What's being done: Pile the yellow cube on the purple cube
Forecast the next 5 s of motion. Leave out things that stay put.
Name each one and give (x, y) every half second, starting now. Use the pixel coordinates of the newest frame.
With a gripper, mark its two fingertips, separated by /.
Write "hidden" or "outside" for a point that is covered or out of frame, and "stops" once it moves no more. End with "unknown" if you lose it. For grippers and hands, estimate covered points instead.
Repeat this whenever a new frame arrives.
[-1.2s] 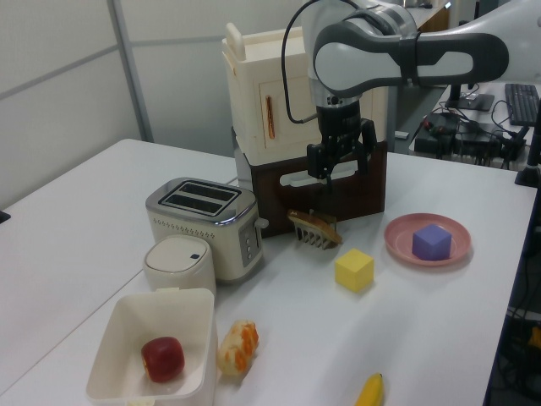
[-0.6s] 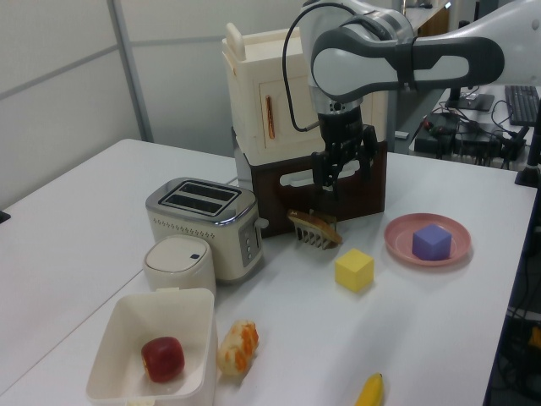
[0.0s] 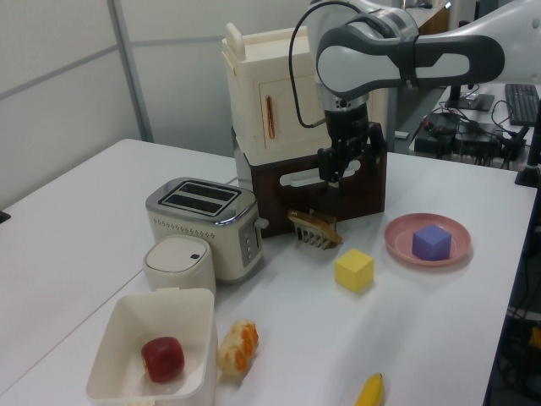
yellow cube: (354, 270) (354, 270) (354, 270) (351, 271) (353, 269) (353, 269) (352, 272) (352, 273) (352, 257) (389, 220) (420, 213)
gripper: (372, 177)/(341, 196) (375, 216)/(346, 234) (368, 249)/(340, 269) (364, 260)/(342, 277) (366, 257)/(348, 274) (366, 243)/(343, 268) (370, 250)/(349, 277) (367, 268)/(348, 297) (366, 257)/(353, 276) (404, 222)/(395, 239) (437, 212)/(429, 228)

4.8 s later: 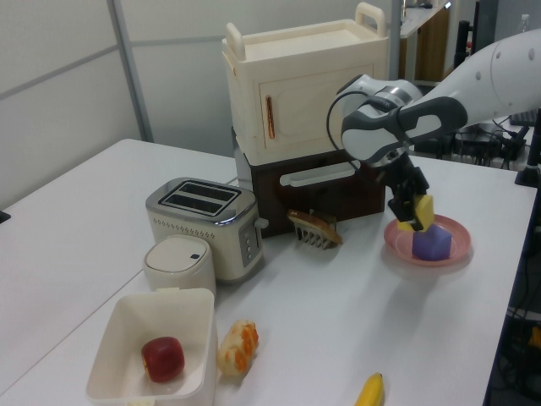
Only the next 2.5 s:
yellow cube: (415, 212) (430, 215) (438, 224) stops
gripper: (428, 214)/(420, 230) (444, 216)/(437, 231) (445, 211)/(435, 233) (438, 174)/(426, 197) (400, 162)/(378, 178) (350, 180)/(327, 200)

